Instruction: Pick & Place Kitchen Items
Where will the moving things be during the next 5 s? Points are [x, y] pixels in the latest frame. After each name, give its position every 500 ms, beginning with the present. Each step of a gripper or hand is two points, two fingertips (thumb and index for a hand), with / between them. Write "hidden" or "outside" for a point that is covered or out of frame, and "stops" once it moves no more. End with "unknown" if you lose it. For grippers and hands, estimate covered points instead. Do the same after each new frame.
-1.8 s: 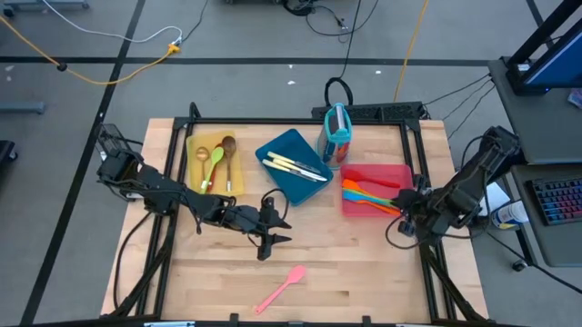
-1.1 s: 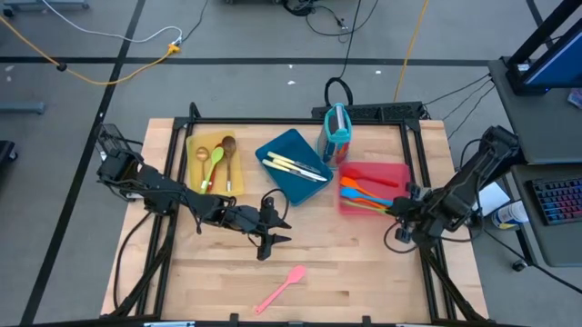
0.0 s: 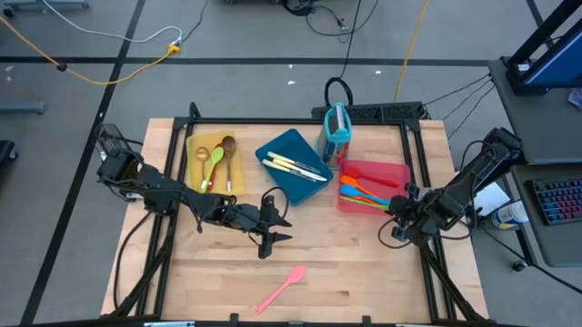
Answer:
robot's left gripper: [292, 226]/[292, 237] [293, 224]/[292, 235] [293, 224]/[292, 235] [293, 224]/[292, 235] [292, 228]/[292, 238] [285, 249]/[284, 260] [278, 262]/[276, 274] [276, 280]/[275, 292] [277, 291]/[277, 303] [269, 295]/[269, 307] [270, 295]/[270, 305]
robot's right gripper: [385, 208]/[386, 206] [387, 202]/[388, 202] [385, 205]/[386, 202] [381, 202]/[384, 194] [356, 209]/[359, 200] [339, 231]/[339, 216] [329, 245]/[328, 231] [326, 248]/[325, 234] stops

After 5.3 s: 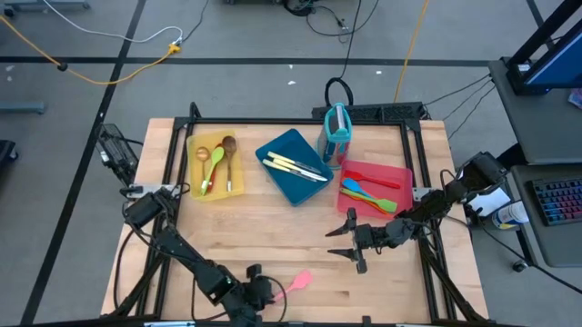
pink spoon: [287, 290] [287, 290] [287, 290] [287, 290] [287, 290] [288, 290] [291, 289] [293, 287] [300, 279] [326, 242] [356, 207]
robot's left gripper: [269, 293]/[269, 296] [272, 289]/[272, 295] [271, 287]/[272, 293] [272, 287]/[273, 293] [273, 287]/[273, 293] [277, 290]/[277, 296] [279, 289]/[279, 294] [279, 280]/[279, 286] [279, 270]/[279, 276] stops
robot's right gripper: [327, 250]/[325, 236] [324, 268]/[320, 254] [303, 287]/[298, 274] [302, 287]/[298, 273] [304, 283]/[302, 277] [306, 289]/[305, 285] [306, 291]/[306, 290] [309, 289]/[308, 288] [318, 278]/[318, 278] [342, 245]/[342, 245] [376, 209]/[376, 209]

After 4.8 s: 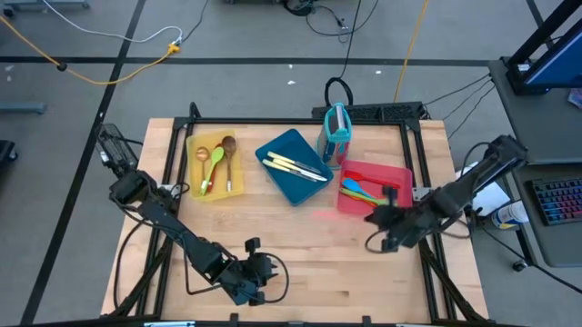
pink spoon: [346, 215] [377, 192] [377, 199] stops
robot's left gripper: [277, 268]/[278, 274] [278, 268]/[278, 274] [278, 266]/[279, 273] [280, 262]/[281, 268] [283, 259]/[284, 265] [273, 231]/[274, 238] [253, 202]/[254, 209] [241, 189]/[241, 196] [247, 162]/[247, 168] [227, 156]/[227, 161] [221, 162]/[221, 167]
robot's right gripper: [364, 220]/[364, 220] [396, 196]/[396, 196] [396, 202]/[396, 202] [390, 206]/[391, 205] [388, 209]/[389, 204] [378, 211]/[379, 206] [355, 205]/[356, 198] [360, 200]/[359, 196] [353, 176]/[353, 176] [366, 175]/[366, 175] [372, 177]/[372, 177]

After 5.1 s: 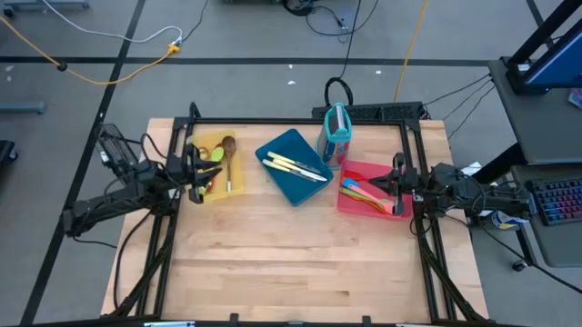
robot's left gripper: [221, 163]/[222, 169] [226, 172]/[226, 177] [229, 177]/[229, 182] stops

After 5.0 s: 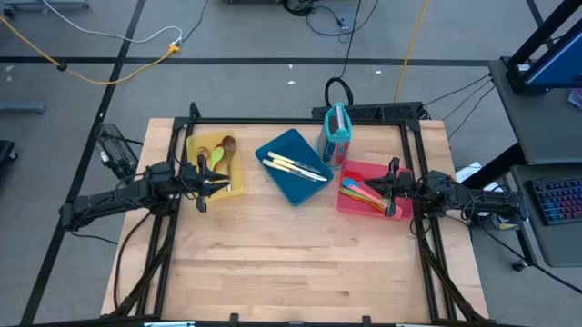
human hand: outside outside outside outside outside outside outside outside outside [536, 320]/[546, 318] [545, 310]/[555, 308]

